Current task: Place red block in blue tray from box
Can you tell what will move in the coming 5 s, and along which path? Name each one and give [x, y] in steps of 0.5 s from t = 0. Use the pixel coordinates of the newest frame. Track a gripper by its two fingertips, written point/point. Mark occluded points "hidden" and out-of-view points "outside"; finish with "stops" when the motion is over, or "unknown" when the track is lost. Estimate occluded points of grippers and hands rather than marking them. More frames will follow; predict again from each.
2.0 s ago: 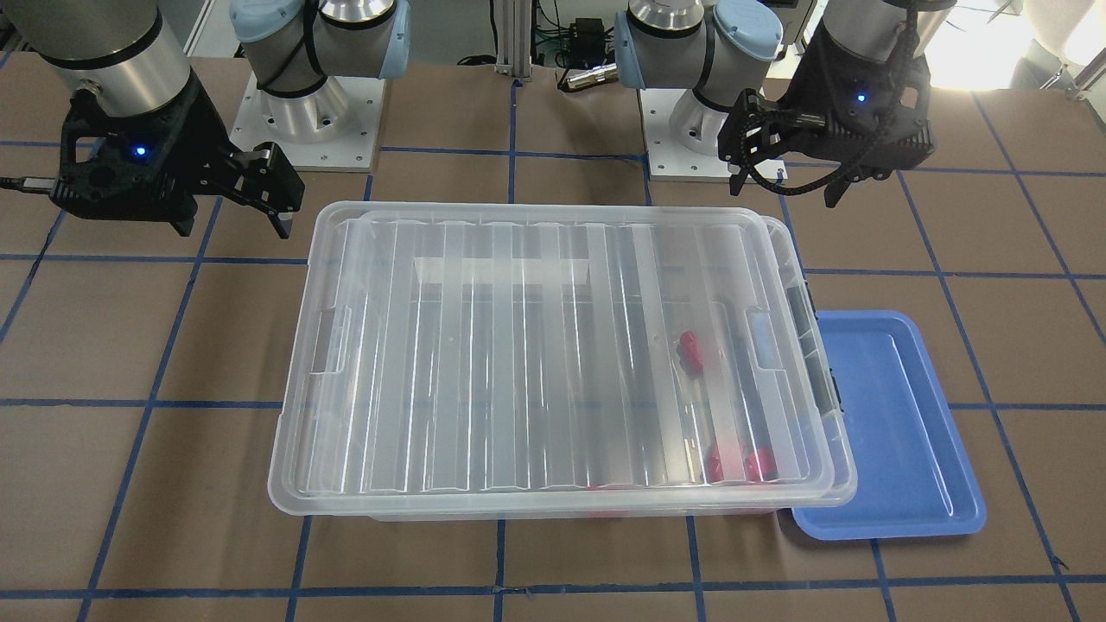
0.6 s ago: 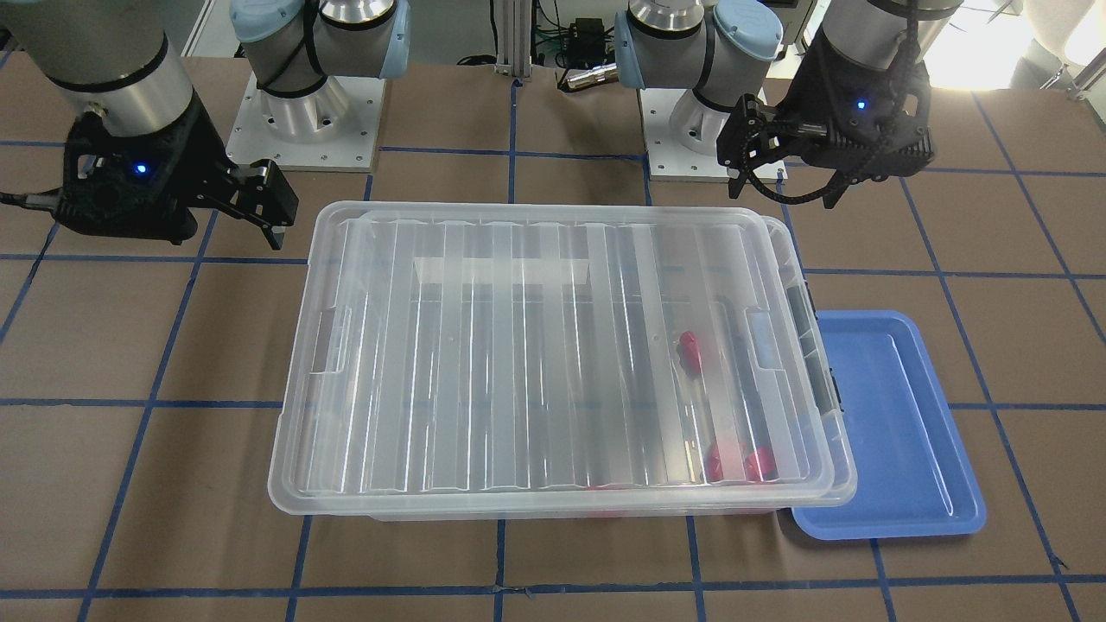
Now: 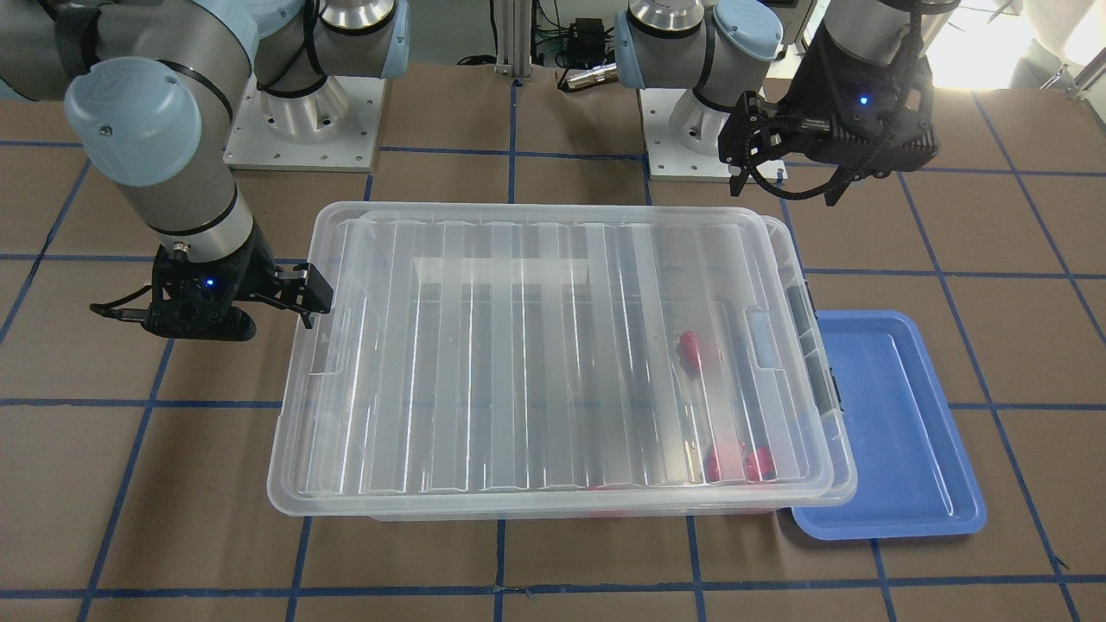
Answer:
clear plastic lid: [550, 356] [509, 356] [468, 356] [433, 355] [407, 352] [392, 351] stops
robot's left gripper: [822, 201]/[736, 192] [824, 205]/[738, 199] [825, 204]/[739, 200] [823, 204]/[737, 199] [801, 226]/[719, 218] [773, 279]/[700, 263] [757, 296]/[690, 286] [744, 308]/[680, 303] [731, 319]/[670, 315] [726, 317]/[667, 320] [720, 311]/[666, 327]
robot's right gripper: [307, 319]/[230, 316] [305, 331]/[227, 328] [257, 335]/[179, 331] [191, 331]/[111, 325] [158, 323]/[76, 312] [158, 313]/[75, 303] [228, 249]/[139, 245] [245, 225]/[153, 219] stops

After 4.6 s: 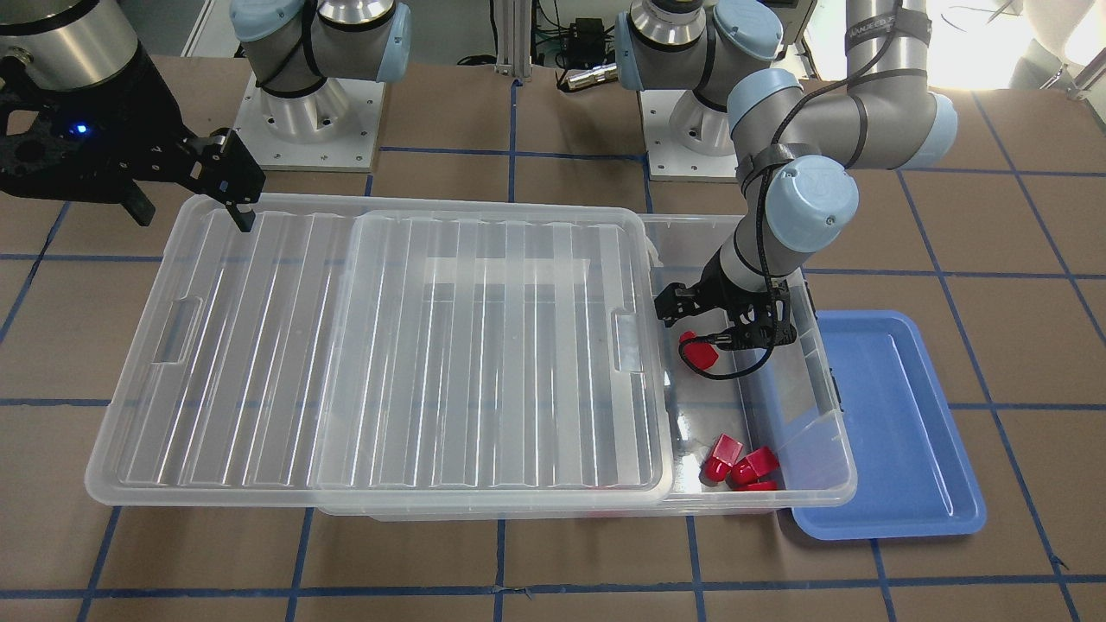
clear plastic lid: [392, 351] [392, 351] [392, 351] [392, 351] [392, 351] [392, 351] [392, 351] [392, 351] [392, 351] [421, 352] [461, 355]
red block: [696, 351] [696, 351] [697, 351] [698, 353] [700, 355] [706, 358] [723, 348] [769, 315] [868, 328] [892, 349] [884, 373]
robot's left gripper: [725, 316]/[668, 321] [719, 311]/[666, 327] [717, 310]/[667, 331] [719, 323]/[671, 349] [714, 329]/[670, 355] [700, 341]/[681, 352] [717, 340]/[698, 350] [761, 299]/[737, 305] [875, 311]/[850, 311] [910, 356]/[887, 354] [894, 377]/[872, 375]
robot's right gripper: [245, 224]/[153, 218] [246, 224]/[153, 218] [247, 224]/[155, 218] [247, 223]/[155, 217] [247, 223]/[156, 218] [248, 225]/[156, 219] [247, 225]/[156, 219] [177, 235]/[81, 226] [70, 256]/outside [118, 311]/[38, 315] [171, 323]/[99, 322]

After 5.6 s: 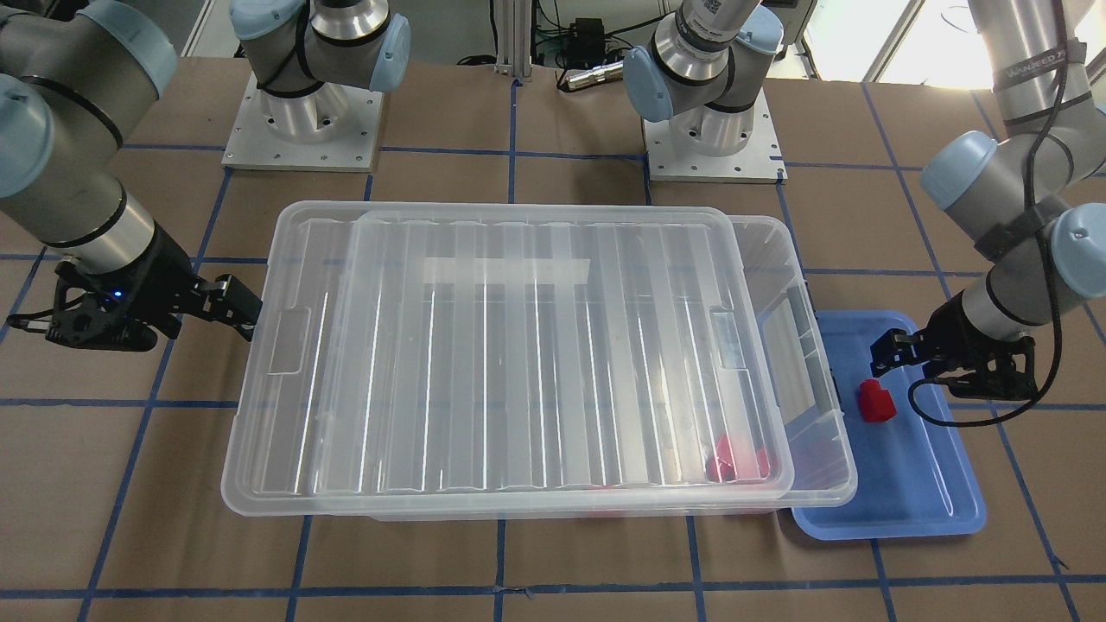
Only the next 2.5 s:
clear plastic lid: [506, 358] [531, 358] [556, 358] stops
robot's left gripper: [918, 374]/[876, 372] [955, 332]/[887, 329] [883, 279]/[805, 280] [779, 240]/[696, 236] [825, 222]/[742, 221] [811, 225]/[727, 223]
robot's right gripper: [253, 333]/[182, 331] [302, 333]/[229, 334] [265, 314]/[180, 313] [259, 253]/[163, 253] [272, 237]/[177, 238] [273, 236]/[177, 238]

